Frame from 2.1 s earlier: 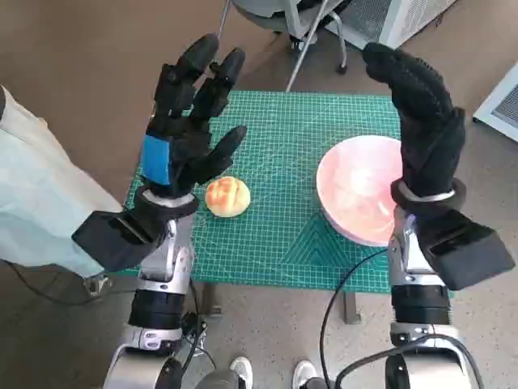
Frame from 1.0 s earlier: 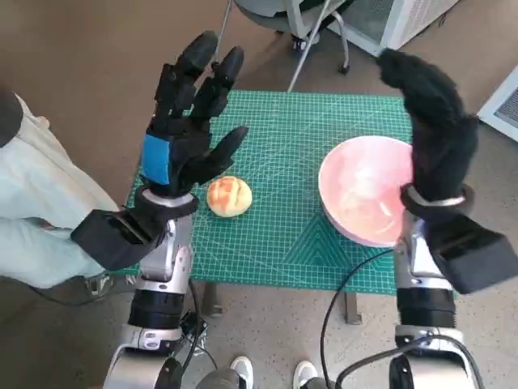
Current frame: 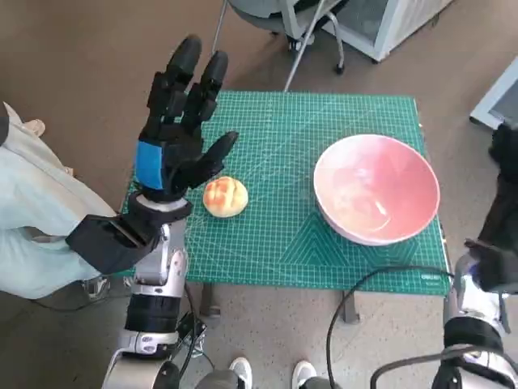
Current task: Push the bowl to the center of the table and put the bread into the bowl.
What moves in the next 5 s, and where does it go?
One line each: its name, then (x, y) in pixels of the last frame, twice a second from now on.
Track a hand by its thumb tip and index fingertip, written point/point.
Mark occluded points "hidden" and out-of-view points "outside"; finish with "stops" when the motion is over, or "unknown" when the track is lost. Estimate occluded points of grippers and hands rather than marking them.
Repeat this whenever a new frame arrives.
pink bowl: (379, 190) (368, 190) (357, 189) (337, 185) (312, 175) (306, 173) stops
left robot hand: (236, 134)/(195, 37) (230, 137)/(189, 41) (222, 140)/(180, 46) (205, 147)/(159, 55) (189, 158)/(141, 68) (173, 169)/(135, 82) (146, 186)/(134, 110) (122, 194)/(128, 132) (151, 197)/(148, 150) (180, 200)/(169, 167) (191, 204)/(182, 182)
right robot hand: (516, 166)/(503, 127) (498, 169)/(472, 141) (479, 169)/(444, 150) (459, 153)/(424, 136) (440, 129)/(404, 115) (430, 117)/(394, 105) (436, 99)/(381, 78) (443, 91)/(355, 50) (439, 102)/(349, 59) (435, 114)/(343, 67) (434, 121)/(341, 72)

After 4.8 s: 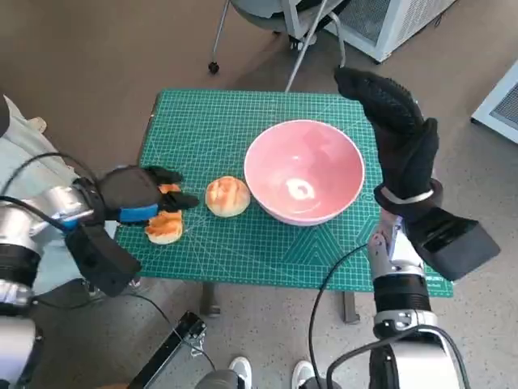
long striped bread: (164, 212) (164, 211) (164, 210) (179, 178) (239, 129) (281, 115) (296, 146) (306, 160) (316, 173) (303, 185) (297, 190)
left robot hand: (197, 202)/(181, 177) (181, 207)/(183, 188) (165, 212)/(184, 199) (164, 186)/(197, 171) (226, 141)/(254, 128) (270, 128)/(296, 116) (282, 155)/(308, 142) (263, 159)/(293, 121) (244, 163)/(278, 100) (212, 176)/(237, 117) (201, 192)/(219, 141)
right robot hand: (433, 121)/(339, 72) (437, 121)/(344, 71) (440, 121)/(348, 71) (447, 120)/(354, 69) (455, 123)/(360, 70) (461, 127)/(365, 73) (466, 133)/(371, 78) (475, 136)/(380, 78) (484, 139)/(388, 78) (479, 139)/(384, 80) (476, 139)/(381, 82)

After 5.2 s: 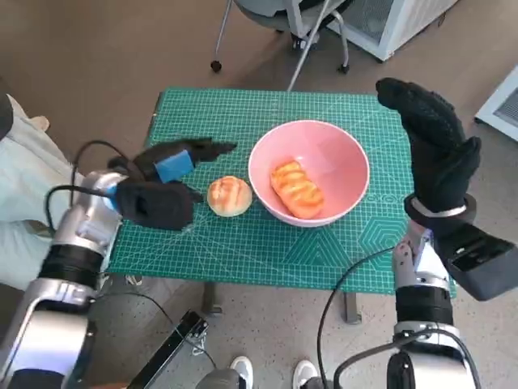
round bread bun: (227, 197) (227, 197) (227, 196) (227, 194) (213, 128) (247, 85) (299, 121) (313, 151) (318, 167) stops
left robot hand: (202, 199)/(219, 152) (208, 207)/(225, 172) (211, 207)/(229, 173) (213, 203)/(233, 169) (198, 146)/(216, 96) (230, 110)/(249, 47) (276, 135)/(299, 73) (289, 144)/(307, 78) (291, 129)/(292, 50) (271, 103)/(247, 9) (257, 112)/(226, 20)
right robot hand: (476, 139)/(380, 83) (477, 140)/(380, 83) (477, 139)/(380, 83) (477, 139)/(380, 82) (480, 138)/(383, 80) (478, 137)/(381, 79) (476, 134)/(380, 77) (477, 131)/(380, 73) (481, 124)/(381, 64) (478, 112)/(377, 51) (461, 106)/(364, 45)

